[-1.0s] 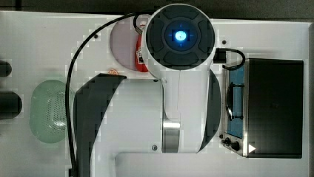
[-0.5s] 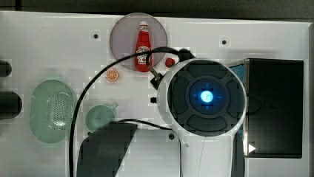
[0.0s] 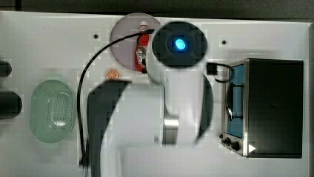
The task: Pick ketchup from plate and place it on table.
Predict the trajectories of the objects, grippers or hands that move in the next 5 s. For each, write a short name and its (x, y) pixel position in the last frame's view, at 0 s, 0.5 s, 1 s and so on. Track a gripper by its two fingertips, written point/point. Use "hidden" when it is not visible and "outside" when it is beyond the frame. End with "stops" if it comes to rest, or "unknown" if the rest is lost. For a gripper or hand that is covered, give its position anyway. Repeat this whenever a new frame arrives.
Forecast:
gripper: (177, 94)/(155, 73) (164, 88)/(143, 74) (164, 66)/(141, 60) (161, 49)/(140, 46) (155, 55)/(136, 54) (155, 52)/(136, 51) (151, 48)/(137, 47) (152, 49)/(138, 48) (154, 40)/(139, 38) (178, 42)/(157, 37) (183, 85)/(166, 81)

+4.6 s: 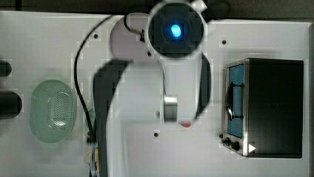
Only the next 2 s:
gripper: (180, 48)/(160, 43) (183, 91)/(165, 86) (178, 108)/(163, 104) (179, 106)/(159, 100) (181, 101)/(160, 94)

